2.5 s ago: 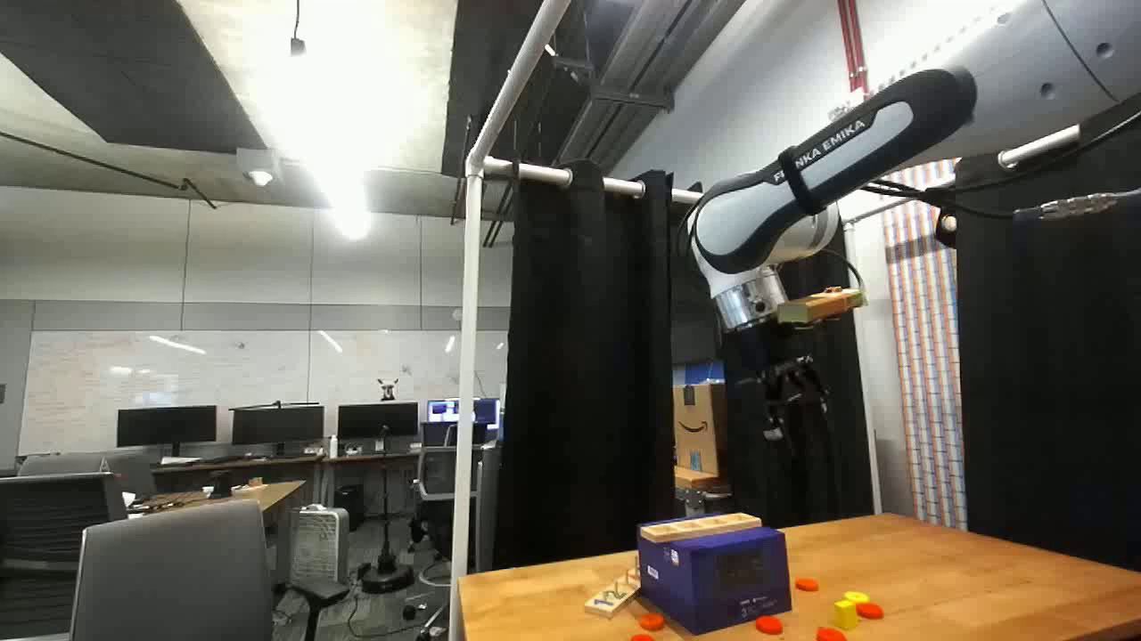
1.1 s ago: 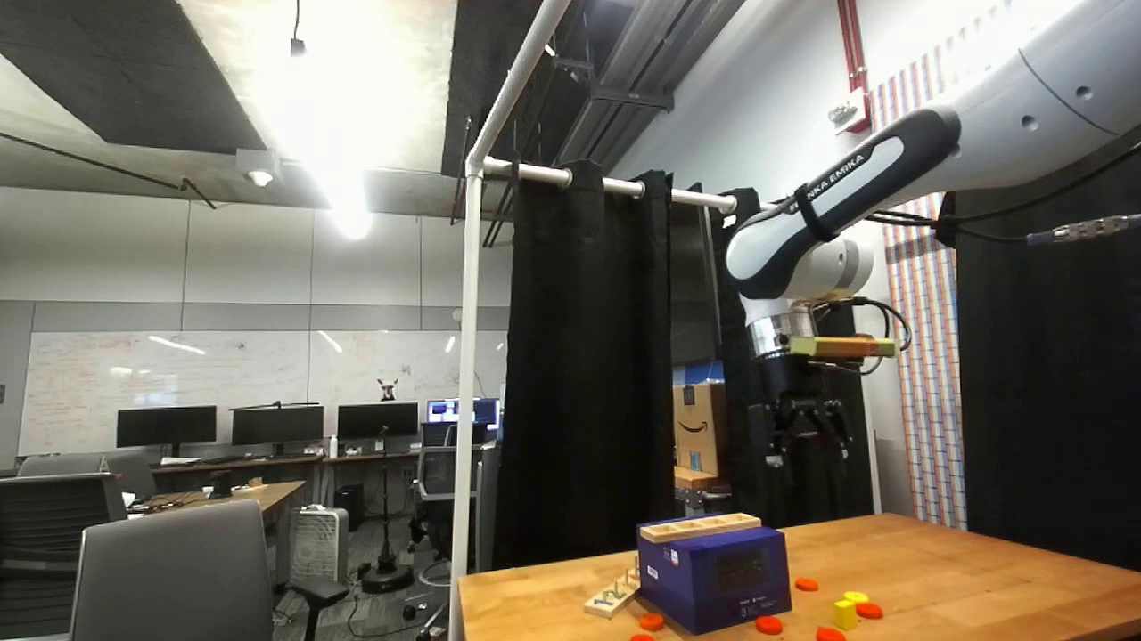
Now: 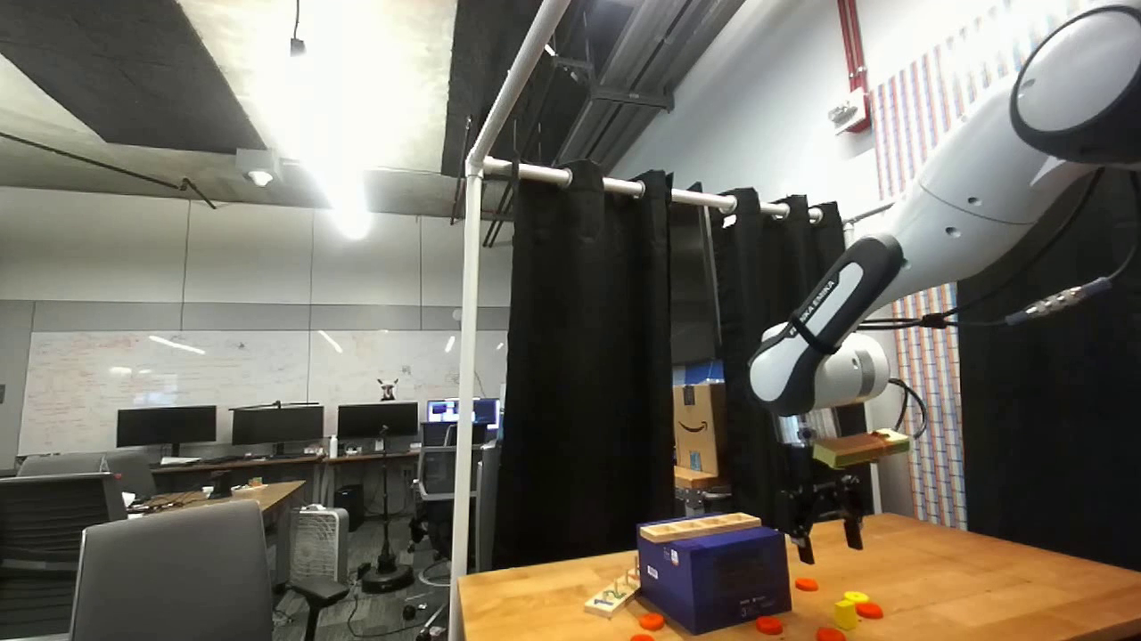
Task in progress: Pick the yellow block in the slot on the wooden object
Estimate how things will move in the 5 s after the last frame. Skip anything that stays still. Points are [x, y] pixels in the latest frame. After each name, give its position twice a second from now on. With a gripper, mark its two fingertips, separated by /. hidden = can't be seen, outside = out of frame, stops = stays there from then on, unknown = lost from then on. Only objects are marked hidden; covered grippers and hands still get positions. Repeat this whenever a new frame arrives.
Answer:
yellow block: [845, 614] [845, 614] [845, 614] [849, 614] [855, 611] [854, 605] [846, 575] [819, 516] [784, 488] [756, 491] [742, 496]
gripper: [854, 547]/[810, 561] [873, 571]/[831, 587] [872, 585]/[831, 601] [876, 605]/[838, 617] [860, 607]/[844, 611] [858, 607]/[842, 610] [854, 575]/[837, 577] [829, 509]/[811, 510] [792, 480]/[773, 480] [753, 483]/[734, 482] [738, 497]/[719, 496]

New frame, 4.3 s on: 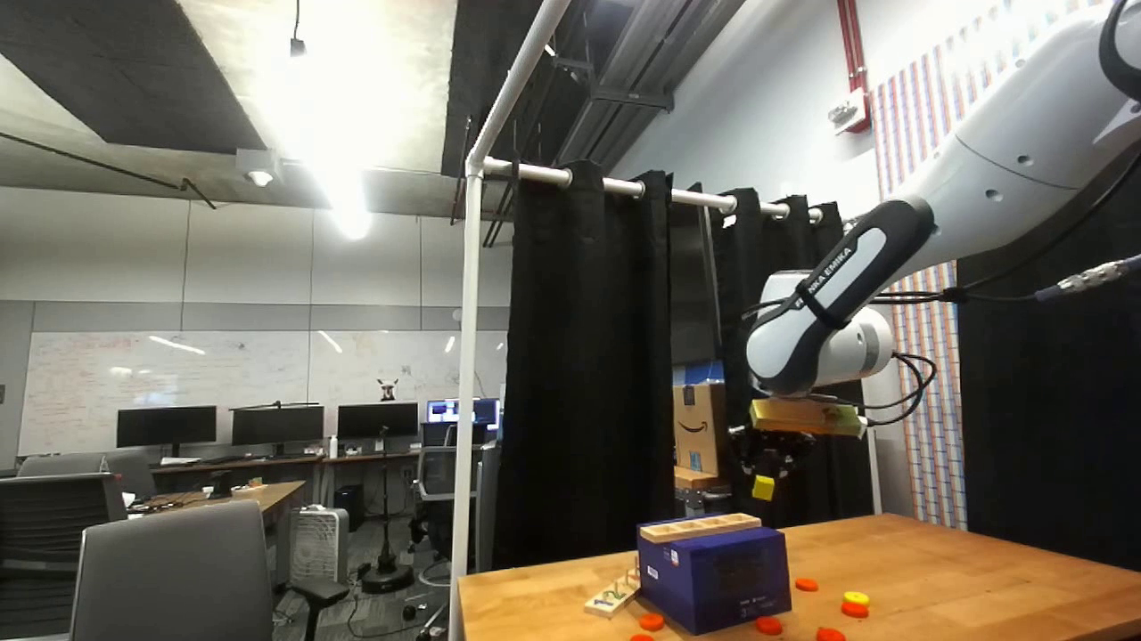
yellow block: [763, 488] [749, 494] [735, 499] [725, 505] [732, 510] [736, 513] [731, 515] [724, 518] stops
gripper: [772, 485]/[753, 484] [742, 487]/[723, 486] [735, 502]/[717, 502] [731, 498]/[714, 499] [741, 506]/[723, 507] [745, 509]/[727, 510] [744, 510]/[721, 513] [755, 508]/[709, 516] [757, 498]/[710, 506] [775, 494]/[726, 502] [783, 496]/[732, 507]

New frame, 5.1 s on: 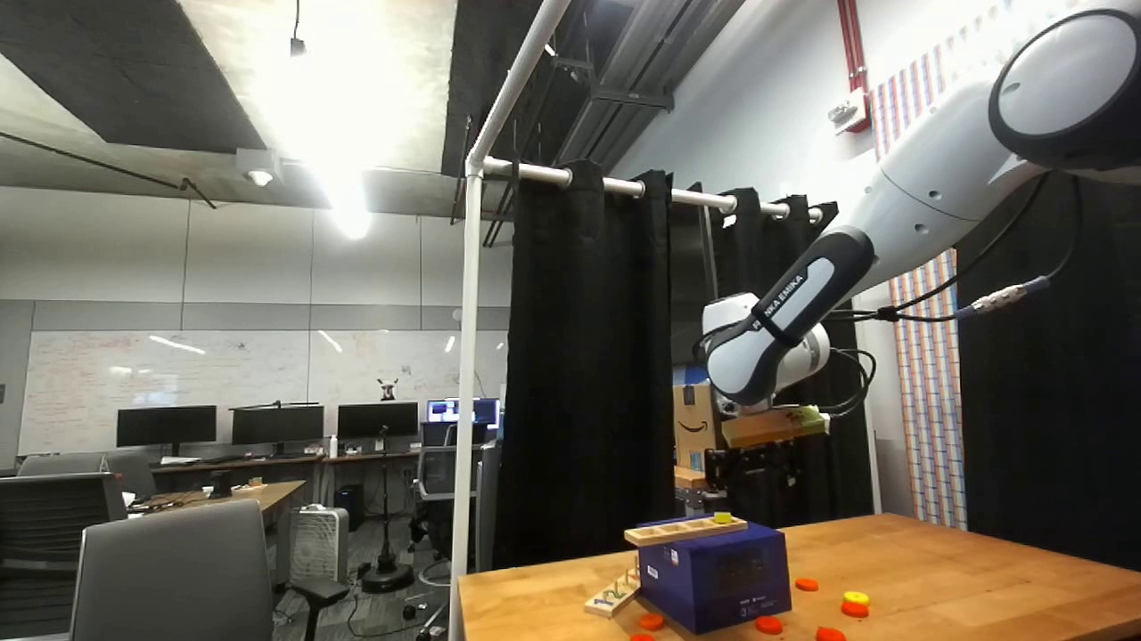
gripper: [783, 497]/[733, 507] [786, 505]/[735, 515] [779, 510]/[729, 520] [783, 520]/[735, 529] [783, 517]/[736, 526] [780, 510]/[733, 518] [779, 513]/[733, 522] [780, 512]/[734, 520] [788, 499]/[740, 508] [815, 478]/[763, 489] [862, 511]/[815, 526]

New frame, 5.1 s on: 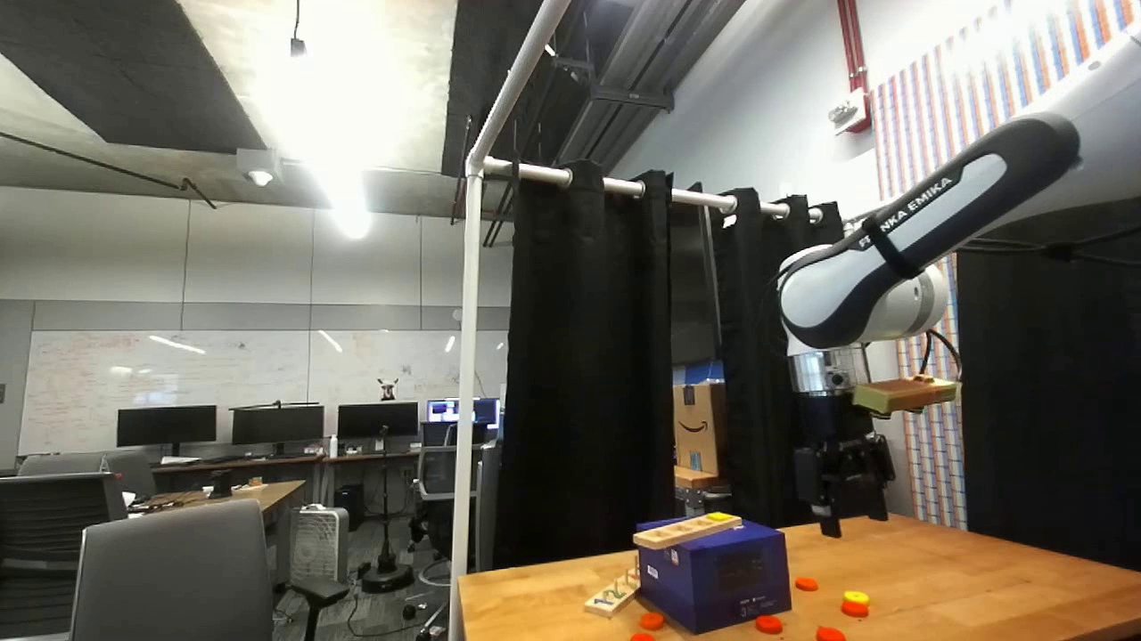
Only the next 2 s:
gripper: [877, 517]/[835, 534] [930, 512]/[905, 530] [955, 495]/[909, 497] [962, 491]/[901, 484] unknown

